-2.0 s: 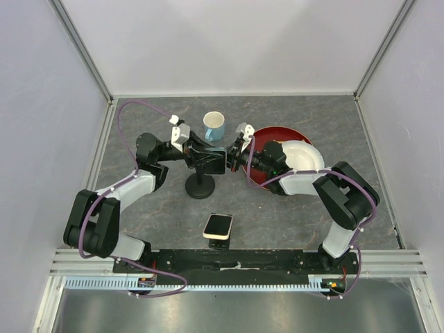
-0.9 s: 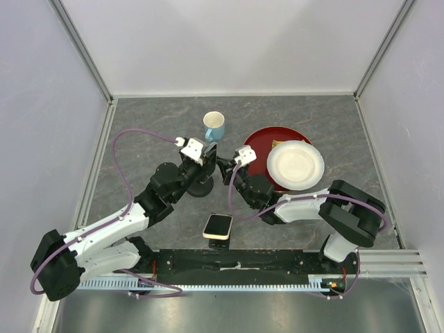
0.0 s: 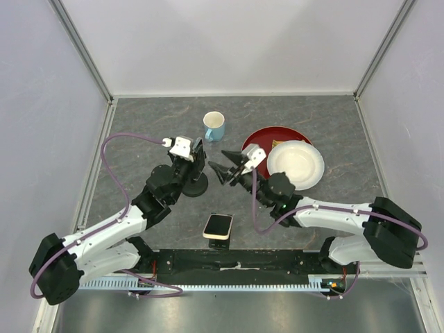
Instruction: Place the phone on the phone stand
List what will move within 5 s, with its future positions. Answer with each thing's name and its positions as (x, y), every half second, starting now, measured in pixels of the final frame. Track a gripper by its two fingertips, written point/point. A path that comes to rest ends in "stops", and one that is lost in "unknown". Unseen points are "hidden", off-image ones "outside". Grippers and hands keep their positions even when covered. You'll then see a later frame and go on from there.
blue-cased phone: (199, 157) (205, 169) (208, 175) (206, 175) (205, 175) (205, 173) (204, 155) (210, 160) (212, 170) stops
black round-base phone stand: (196, 177) (196, 182) (202, 186) (204, 187) (205, 188) (207, 187) (208, 178) (209, 180) stops
robot's left gripper: (199, 144)/(200, 144) (212, 156)/(213, 157) (214, 162)/(214, 162) (215, 165)/(215, 166) (214, 163)/(214, 164) (212, 159)/(213, 159) (203, 139)/(203, 139) (201, 144)/(208, 143) (191, 155)/(213, 154) (171, 148)/(194, 149) (151, 119)/(174, 114)
robot's right gripper: (211, 160)/(222, 150) (225, 170)/(232, 154) (219, 187)/(220, 171) (210, 182)/(211, 171) (209, 179)/(210, 175) (210, 176)/(212, 171) (218, 160)/(232, 146) (228, 160)/(244, 149) (229, 161)/(245, 149) (224, 170)/(240, 156) (207, 171)/(229, 163)

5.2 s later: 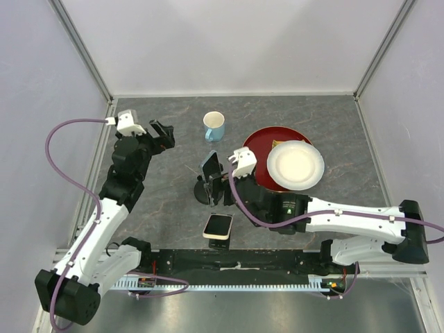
blue-cased phone: (211, 170) (210, 169) hidden hidden hidden hidden hidden (269, 173) (264, 202) (255, 203) (255, 196)
black round-base phone stand: (210, 183) (210, 183) hidden hidden hidden hidden hidden (257, 196) (261, 228) (257, 231) (256, 226)
robot's left gripper: (150, 132)/(171, 126) (146, 128)/(166, 122) (148, 128)/(166, 123) (151, 130)/(168, 124) (152, 131)/(169, 125) (155, 131)/(170, 126) (157, 132)/(172, 126) (159, 131)/(173, 126) (161, 132)/(175, 127) stops
robot's right gripper: (207, 183)/(231, 175) (195, 183)/(222, 175) (188, 167)/(213, 163) (194, 160)/(211, 159) (207, 162)/(216, 162) (223, 162)/(225, 161) (256, 151)/(258, 150) (277, 170)/(278, 168) (258, 210)/(259, 208) (251, 206)/(252, 204) (254, 195)/(254, 193)

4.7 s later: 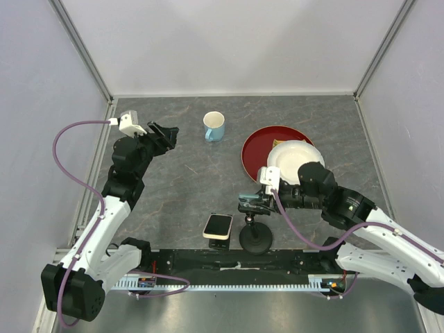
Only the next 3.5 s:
blue-cased phone: (253, 200) (256, 194) (257, 194) (257, 192) (260, 193) (266, 192) stops
robot's right gripper: (250, 201)/(250, 199) (254, 196)/(254, 195) (255, 197)/(255, 195) (254, 194)/(254, 192) (257, 195)/(258, 193) (254, 198)/(256, 186) (253, 205)/(261, 178) (285, 166)/(308, 153)

